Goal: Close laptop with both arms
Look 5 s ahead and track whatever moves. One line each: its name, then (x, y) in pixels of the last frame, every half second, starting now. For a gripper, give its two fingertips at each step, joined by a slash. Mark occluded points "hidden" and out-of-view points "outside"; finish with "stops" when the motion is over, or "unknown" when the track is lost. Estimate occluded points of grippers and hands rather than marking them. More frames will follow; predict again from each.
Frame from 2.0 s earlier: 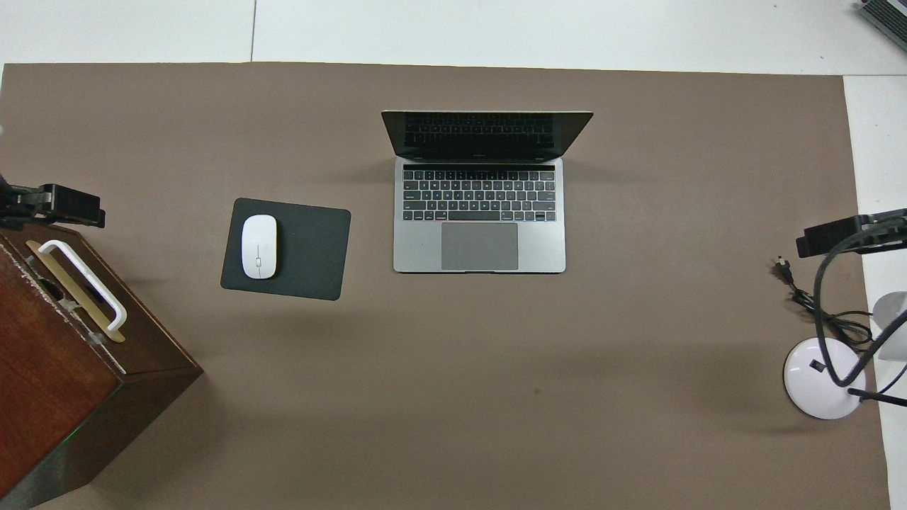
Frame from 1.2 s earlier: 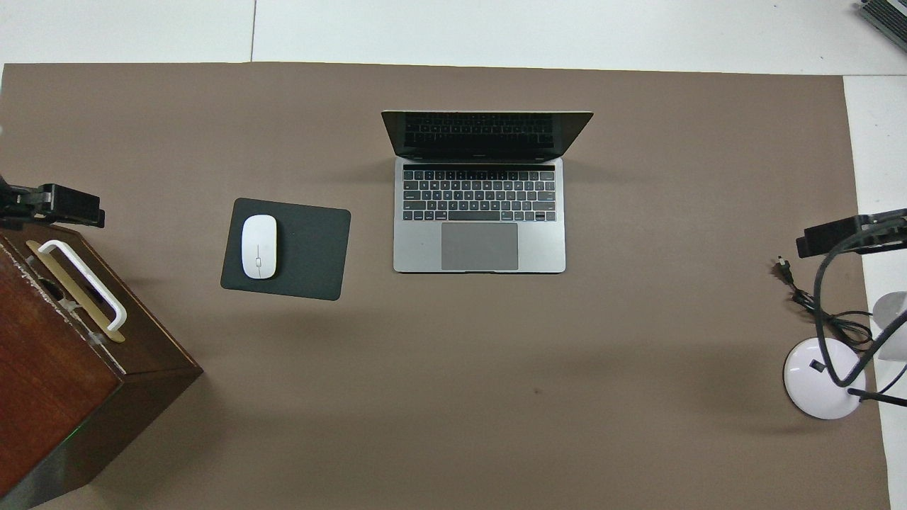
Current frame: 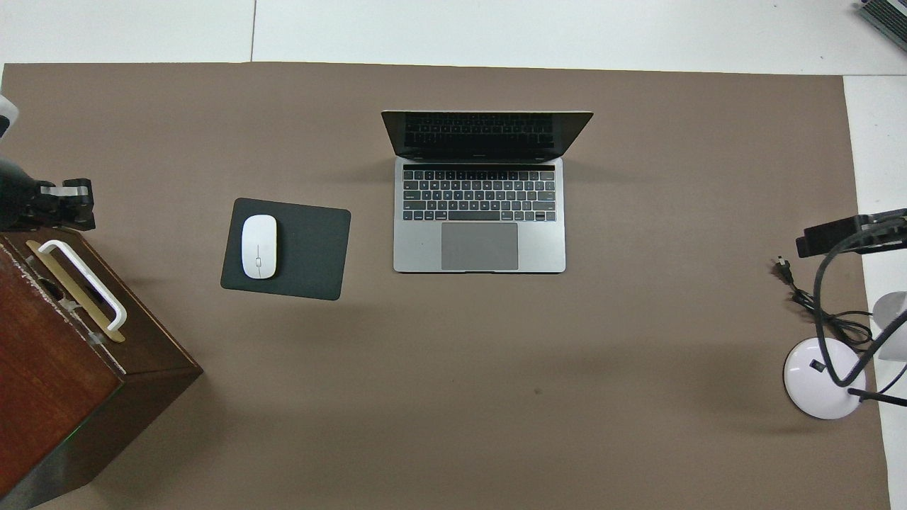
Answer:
robot's left gripper: (84, 220)/(83, 220) (144, 216)/(143, 217) (215, 225)/(215, 225) (244, 237)/(244, 238) (287, 243)/(287, 244) (305, 244)/(305, 245) (307, 225)/(307, 225) (349, 228)/(350, 228) (368, 241)/(368, 241) (393, 262)/(394, 263) (397, 257)/(397, 257)
robot's right gripper: (883, 239)/(804, 246) (883, 239)/(804, 246) (883, 239)/(804, 246) (844, 244)/(822, 246) (833, 242)/(832, 242) (822, 205)/(821, 205) (741, 162)/(741, 163) (678, 128)/(677, 129) (619, 114)/(619, 114) (575, 94)/(574, 95) (550, 65)/(549, 65)

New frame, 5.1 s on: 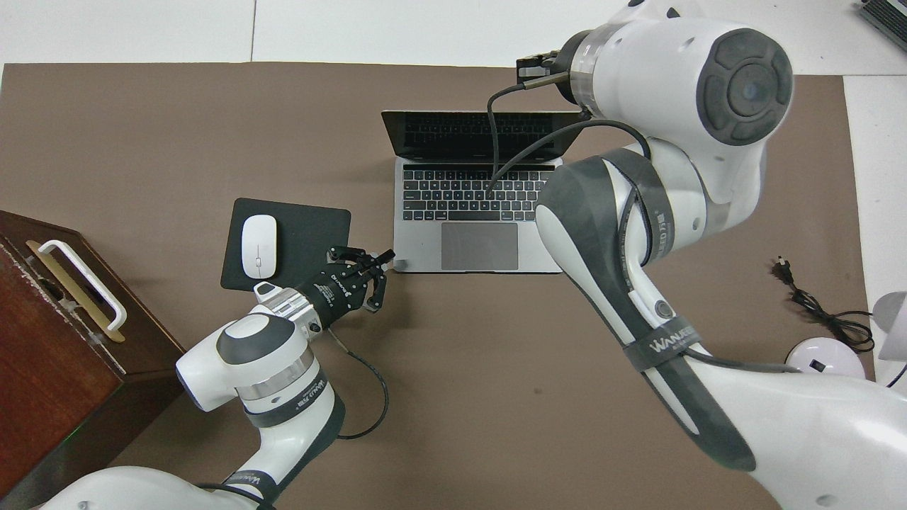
silver laptop: (482, 190) (482, 190) (482, 190) (482, 190) (482, 190) (482, 190) (482, 191) (482, 195) (482, 200) (482, 205) (481, 213)
robot's left gripper: (390, 250)/(391, 250) (384, 241)/(384, 241) (399, 239)/(400, 240) (410, 248)/(410, 248) stops
robot's right gripper: (543, 61)/(542, 61) (515, 44)/(514, 44) (504, 52)/(503, 52) (499, 52)/(499, 52) (497, 58)/(496, 58) (488, 81)/(488, 82) (488, 96)/(488, 96) (487, 109)/(487, 109) (488, 117)/(488, 118) (491, 131)/(491, 131) (490, 145)/(489, 145)

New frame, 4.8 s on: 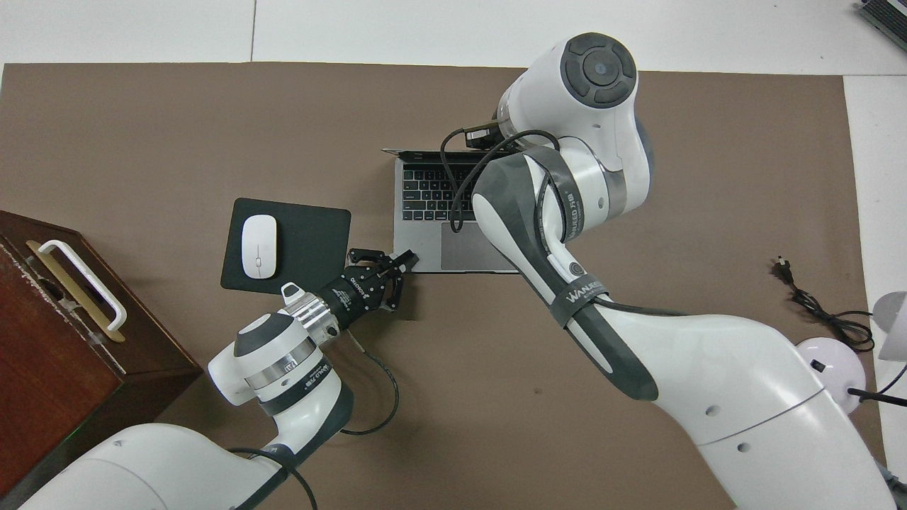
robot's right gripper: (493, 142)/(493, 142) (488, 151)/(488, 151) (490, 172)/(489, 172) (491, 181)/(490, 181) (494, 191)/(493, 191) (499, 201)/(498, 201) (501, 207)/(501, 207) (502, 210)/(502, 211) (502, 212)/(502, 212) (504, 213)/(503, 213) (513, 202)/(512, 202)

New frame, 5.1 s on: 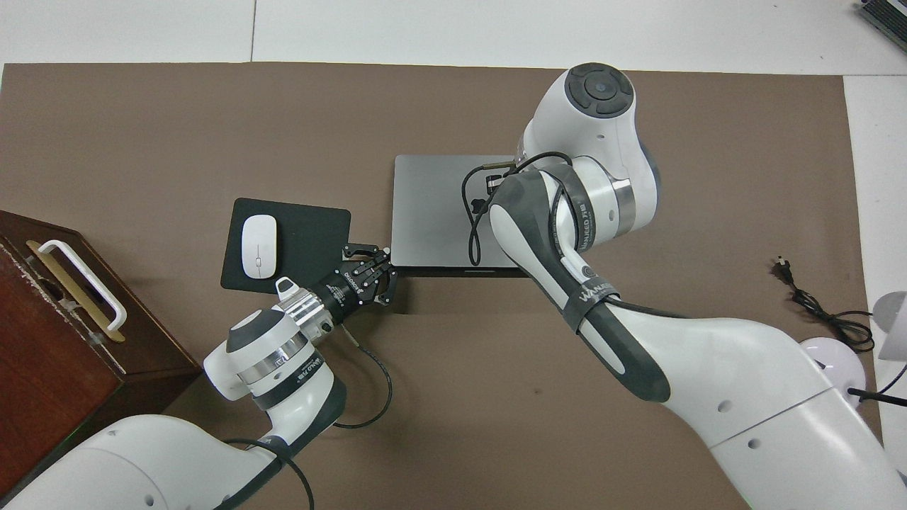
robot's left gripper: (403, 243)/(403, 243) (397, 239)/(397, 239) (388, 235)/(388, 235) (380, 226)/(380, 227) (368, 210)/(368, 211) (355, 192)/(356, 192) (352, 179)/(353, 179) (350, 164)/(350, 164) (310, 157)/(310, 157) (231, 165)/(231, 165) (159, 185)/(158, 185)
robot's right gripper: (514, 200)/(514, 200) (542, 176)/(542, 176) (584, 154)/(583, 154) (642, 144)/(641, 144) (687, 137)/(687, 137) (725, 143)/(724, 143) (766, 156)/(766, 156) (815, 176)/(814, 176) (836, 191)/(822, 193) (861, 200)/(785, 214) (854, 203)/(775, 217)

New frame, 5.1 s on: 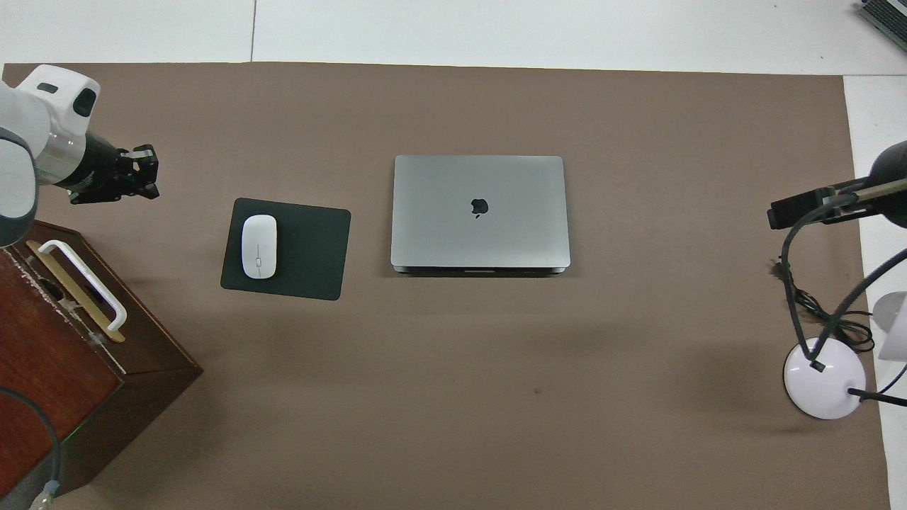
robot's left gripper: (152, 189)/(152, 189) (102, 254)/(102, 254) (45, 288)/(40, 290) (70, 266)/(11, 287) (92, 239)/(20, 261) (97, 236)/(22, 251) (106, 239)/(31, 252) stops

